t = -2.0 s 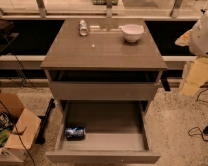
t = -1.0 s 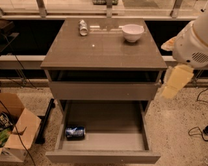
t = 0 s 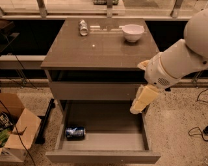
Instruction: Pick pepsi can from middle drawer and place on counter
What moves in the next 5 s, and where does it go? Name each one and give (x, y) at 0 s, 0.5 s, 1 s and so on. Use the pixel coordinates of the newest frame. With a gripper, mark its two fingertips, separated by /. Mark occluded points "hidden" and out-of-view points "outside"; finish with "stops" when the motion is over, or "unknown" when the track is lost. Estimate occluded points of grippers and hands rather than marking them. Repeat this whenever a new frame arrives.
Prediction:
robot gripper: (138, 66)/(133, 112) (136, 66)/(131, 112) (129, 69)/(123, 114) (120, 73)/(113, 116) (115, 77)/(109, 117) (110, 80)/(105, 119) (107, 86)/(101, 122) (106, 91)/(102, 124) (103, 97)/(98, 129) (98, 105)/(92, 135) (90, 112)/(84, 141)

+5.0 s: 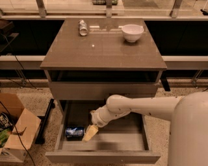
blue pepsi can: (75, 132) (75, 132) (75, 132) (75, 132) (75, 132) (75, 132) (76, 132) (79, 129) (84, 127) (90, 124) (96, 115)
robot gripper: (90, 112)/(84, 141) (90, 113)/(84, 141) (87, 114)/(79, 142) (83, 116)/(75, 142) (80, 119)/(72, 142) (79, 122)/(71, 140) (78, 125)/(72, 137) (81, 123)/(75, 135) (87, 121)/(81, 134) (92, 117)/(87, 131) (98, 108)/(93, 124)

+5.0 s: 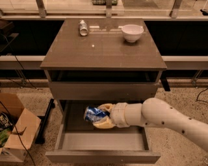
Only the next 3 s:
blue pepsi can: (96, 115) (101, 99) (104, 83) (103, 74) (102, 57) (94, 48) (88, 43)
robot gripper: (98, 108)/(93, 124) (103, 90)/(98, 108) (105, 75)/(101, 93) (105, 66)/(100, 84) (103, 49)/(99, 67) (96, 40)/(93, 58) (90, 36)/(87, 53)

